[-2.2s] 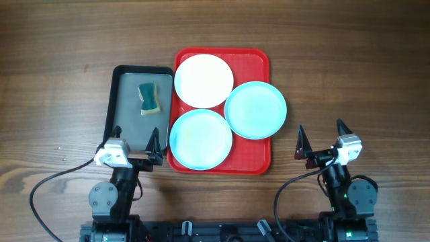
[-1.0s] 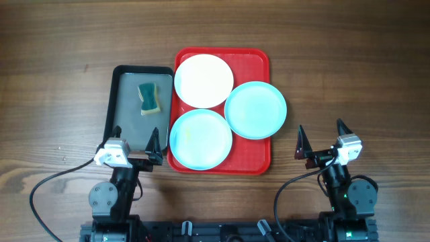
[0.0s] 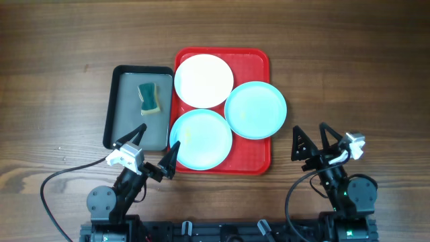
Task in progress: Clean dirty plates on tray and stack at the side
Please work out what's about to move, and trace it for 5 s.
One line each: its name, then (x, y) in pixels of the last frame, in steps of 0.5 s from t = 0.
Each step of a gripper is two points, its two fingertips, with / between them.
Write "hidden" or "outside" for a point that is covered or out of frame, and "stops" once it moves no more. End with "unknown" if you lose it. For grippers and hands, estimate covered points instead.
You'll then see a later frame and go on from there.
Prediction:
robot's left gripper: (146, 126)/(177, 141) (142, 126)/(173, 138) (137, 133)/(166, 136) (122, 106)/(156, 99) (137, 105)/(158, 99) (129, 108)/(146, 102) (128, 110)/(144, 104) (126, 110)/(143, 104) (127, 109)/(142, 104) (129, 112)/(144, 106) (130, 101)/(148, 95)
robot's right gripper: (296, 127)/(321, 124) (283, 99)/(311, 96) (262, 91)/(287, 85) (228, 124)/(248, 117) (213, 141)/(240, 133) (222, 143)/(234, 141) (232, 135)/(240, 135) (232, 138)/(234, 138) (231, 139)/(233, 139) (230, 140)/(230, 140) (230, 140)/(230, 140)

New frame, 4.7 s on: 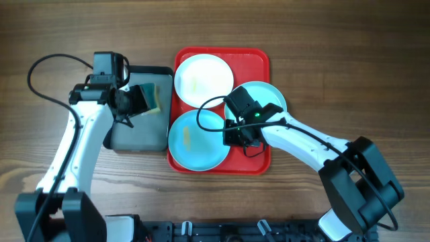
robot's left gripper: (128, 110)/(145, 103) (133, 101)/(149, 95) (136, 101)/(152, 97) (140, 103)/(151, 100) (139, 104)/(153, 101) (140, 103)/(152, 100) (145, 103)/(149, 102) (139, 101)/(139, 101) (144, 95)/(144, 95) (139, 103)/(140, 103) (139, 102)/(139, 102)

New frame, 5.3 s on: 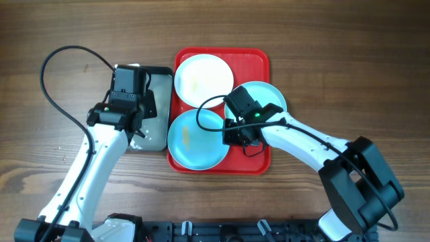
green and yellow sponge: hidden hidden hidden (155, 104) (166, 111) (181, 122) (190, 131) (189, 134) stops
robot's left gripper: (138, 102)/(138, 102) (142, 105)/(142, 105) (148, 107)/(148, 107) (153, 105)/(153, 105) (159, 107)/(159, 107) (180, 121)/(180, 121) (190, 133)/(190, 133) (188, 137)/(188, 137) stops
robot's right gripper: (229, 139)/(229, 139) (228, 139)/(230, 139) (233, 141)/(233, 141) (236, 137)/(236, 137) (235, 143)/(236, 143) (235, 141)/(235, 141) (235, 141)/(235, 141) (231, 141)/(238, 142) (231, 140)/(235, 141) stops

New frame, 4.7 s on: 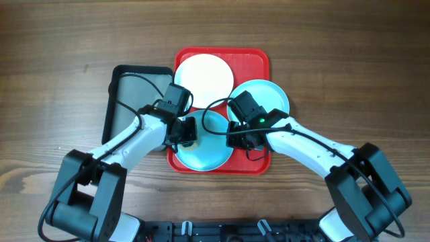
green and yellow sponge: (188, 135) (187, 136) (195, 138) (201, 135) (194, 136) (187, 136) (201, 138) (207, 133) (175, 97) hidden (141, 93)
robot's left gripper: (188, 138)/(188, 138) (188, 138)/(188, 138) (196, 141)/(197, 141) (203, 136)/(203, 136) (186, 136)/(186, 136) (186, 141)/(186, 141) (202, 139)/(203, 139) (216, 142)/(216, 142) (174, 97)/(174, 97) (132, 100)/(132, 100) (133, 97)/(142, 95)

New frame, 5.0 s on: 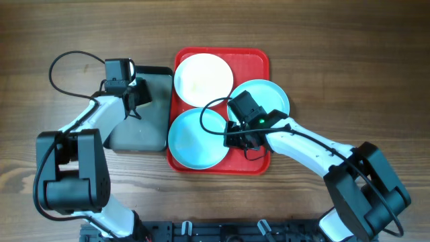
light blue plate: (199, 138) (200, 139) (200, 138) (202, 141) (190, 113) (169, 95) (145, 85) (135, 66) (140, 67) (150, 75) (176, 71)
robot's left gripper: (133, 97)/(142, 95) (106, 61)/(139, 54) (101, 67)/(136, 59) (105, 83)/(139, 75) stops
robot's right gripper: (229, 141)/(229, 141) (223, 140)/(234, 142) (228, 142)/(229, 142) (232, 143)/(232, 143) (226, 119)/(226, 119) (197, 95)/(197, 95) (173, 71)/(173, 71) (159, 50)/(159, 50) (157, 46)/(157, 46) (180, 60)/(180, 60) (210, 57)/(210, 57)

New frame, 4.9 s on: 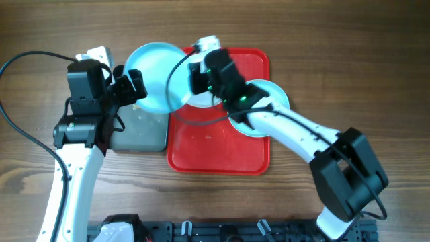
light blue plate: (159, 77) (245, 46) (309, 55) (317, 67) (311, 69) (305, 69) (300, 69) stops
pale teal plate: (258, 108) (258, 108) (258, 108) (258, 108) (258, 108) (258, 108) (258, 108) (259, 108) (240, 118) (237, 121) (235, 120)
robot's right gripper: (194, 63)/(195, 63) (275, 45)/(275, 45) (346, 67)/(346, 67) (346, 77)/(346, 77) (326, 83)/(326, 83) (317, 81)/(331, 86) (287, 104)/(298, 106) (287, 108)/(290, 109) (270, 121)/(271, 121) (239, 128)/(250, 128) (251, 107)/(260, 105)

